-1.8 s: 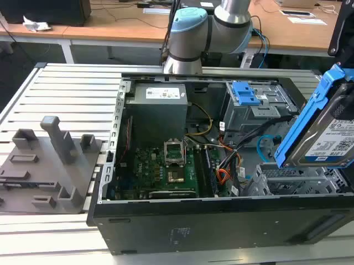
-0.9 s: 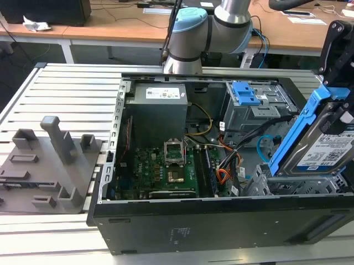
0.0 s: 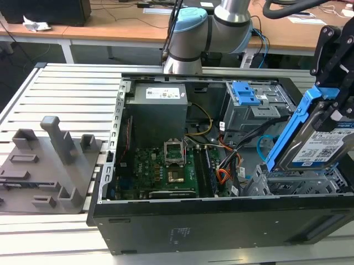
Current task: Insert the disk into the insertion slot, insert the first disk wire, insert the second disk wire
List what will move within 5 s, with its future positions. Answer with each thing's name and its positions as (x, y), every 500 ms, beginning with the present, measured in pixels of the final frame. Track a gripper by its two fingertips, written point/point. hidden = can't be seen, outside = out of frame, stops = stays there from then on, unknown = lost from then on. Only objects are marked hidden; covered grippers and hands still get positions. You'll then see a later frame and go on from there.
hard disk in blue caddy: (325, 132) (320, 136) (316, 140) (313, 144) (310, 148) (306, 153) (305, 155) (299, 163) (285, 183) (283, 187) (283, 187)
gripper: (311, 113)/(321, 126) (307, 116)/(317, 130) (304, 121)/(312, 134) (301, 124)/(310, 137) (298, 129)/(306, 143) (294, 136)/(301, 149) (293, 137)/(301, 150) (292, 135)/(302, 152) (294, 139)/(299, 148) (296, 143)/(297, 144) (303, 143)/(303, 143)

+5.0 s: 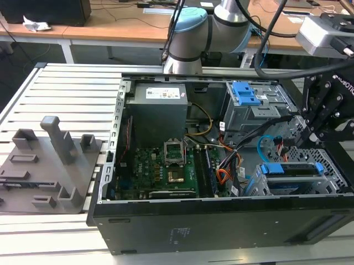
gripper: (303, 143)/(303, 143) (302, 148)/(302, 148) (300, 152)/(300, 153) (298, 156)/(298, 156) (298, 156)/(298, 156) (298, 156)/(298, 156) (296, 153)/(300, 160) (295, 149)/(302, 161) (289, 136)/(296, 148) (285, 128)/(291, 138) (286, 128)/(292, 138)

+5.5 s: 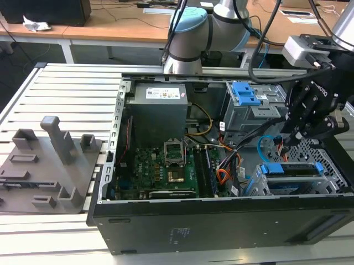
red and orange power wire: (283, 152) (283, 152) (282, 152) (282, 152) (282, 152) (285, 153) (288, 155) (291, 156) stops
gripper: (286, 131)/(292, 141) (286, 133)/(292, 144) (286, 134)/(292, 144) (288, 138)/(289, 140) (288, 138)/(289, 140) (294, 141)/(295, 144) (299, 152)/(301, 154) (303, 155)/(305, 158) (303, 156)/(305, 159) stops

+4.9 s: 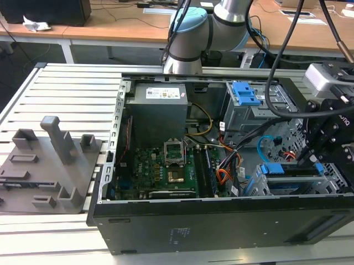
gripper: (303, 158)/(305, 161) (304, 159)/(306, 162) (304, 160)/(306, 163) (303, 159)/(307, 165) (310, 149)/(314, 155) (317, 144)/(318, 144) (314, 144)/(314, 144) (303, 144)/(303, 145) stops

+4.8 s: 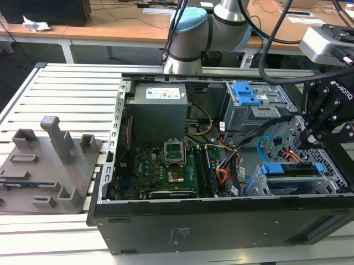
gripper: (302, 144)/(302, 145) (300, 141)/(304, 148) (294, 132)/(301, 143) (290, 129)/(297, 140) (287, 129)/(295, 140) (278, 131)/(286, 142) (274, 135)/(282, 146) (273, 136)/(282, 147) (276, 140)/(278, 143) (277, 142)/(279, 145) (283, 150)/(285, 152)

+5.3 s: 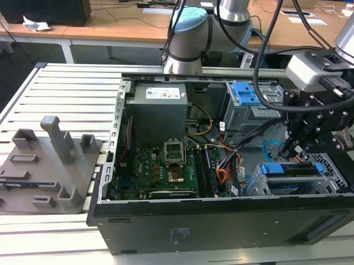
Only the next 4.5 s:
blue SATA data cable: (269, 151) (271, 152) (272, 152) (274, 152) (275, 152) stops
gripper: (287, 150)/(289, 153) (290, 153)/(292, 156) (292, 154)/(294, 157) (292, 155)/(293, 157) (294, 155)/(295, 157) (294, 156)/(296, 159) (294, 157)/(296, 160) (294, 159)/(295, 161) stops

